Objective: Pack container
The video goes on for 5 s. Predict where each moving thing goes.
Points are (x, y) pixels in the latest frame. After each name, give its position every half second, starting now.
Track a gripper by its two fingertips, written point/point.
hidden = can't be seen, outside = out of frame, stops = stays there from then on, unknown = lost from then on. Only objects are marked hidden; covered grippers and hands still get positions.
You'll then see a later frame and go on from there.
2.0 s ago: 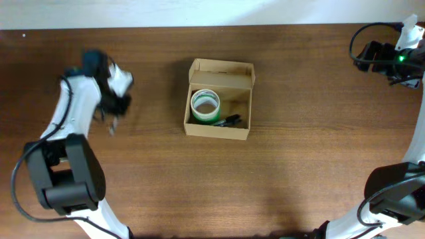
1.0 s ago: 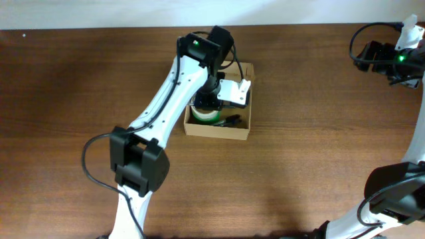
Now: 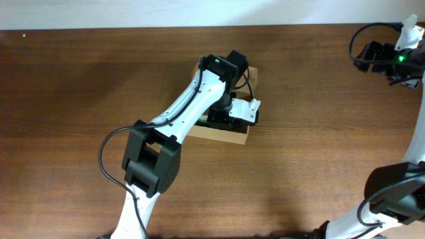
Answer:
cardboard box with lid: (220, 102) (220, 102) (220, 102) (220, 102) (219, 102) (219, 101) (216, 97) (209, 89) (208, 105) (213, 119) (213, 119)
thin pen: hidden (221, 127) (221, 127) (221, 127) (221, 127) (221, 126) (221, 125) (217, 125) (212, 129) hidden hidden
green tape roll: (206, 108) (206, 108) (206, 108) (206, 108) (206, 108) (205, 108) (203, 108) (197, 109) (192, 114) hidden hidden
black marker: hidden (224, 123) (224, 123) (224, 123) (224, 123) (224, 123) (224, 121) (220, 120) (215, 125) hidden hidden
robot's left gripper: (228, 119)/(226, 130) (201, 49)/(210, 76) (84, 44)/(84, 44) (139, 72)/(139, 72) (159, 80)/(159, 80) (176, 85)/(176, 85) (189, 75)/(189, 75) (181, 65)/(181, 65) (186, 67)/(186, 67) (182, 78)/(182, 78) (186, 107)/(186, 107)
robot's right gripper: (356, 62)/(388, 73) (356, 62)/(388, 73) (354, 60)/(356, 61) (291, 87)/(291, 87) (253, 84)/(253, 84) (253, 85)/(253, 85) (247, 85)/(247, 85) (237, 78)/(237, 78) (236, 77)/(236, 77) (233, 83)/(233, 83) (240, 113)/(240, 113)

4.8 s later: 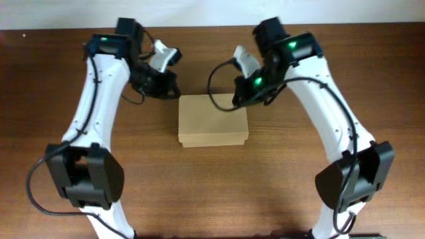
robot's left gripper: (181, 96)/(181, 96) (187, 125)/(187, 125) (188, 133)/(188, 133) (152, 60)/(154, 61) (112, 72)/(115, 72) (99, 140)/(138, 147) stops
robot's right gripper: (236, 106)/(236, 106) (243, 118)/(243, 118) (244, 128)/(244, 128) (274, 72)/(274, 72) (338, 94)/(339, 94) (327, 150)/(373, 149) (327, 149)/(373, 148) (328, 148)/(374, 149) (332, 150)/(371, 159) (312, 165)/(345, 172) (309, 166)/(341, 172)

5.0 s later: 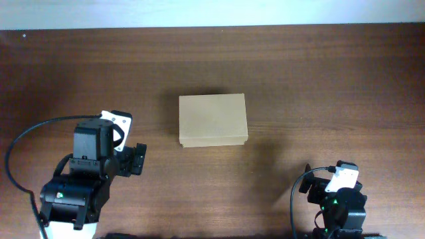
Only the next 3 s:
robot's left gripper: (98, 139)/(137, 147) (98, 139)/(137, 147) (78, 117)/(126, 118) (90, 141)/(131, 139) (99, 148)/(137, 147) stops

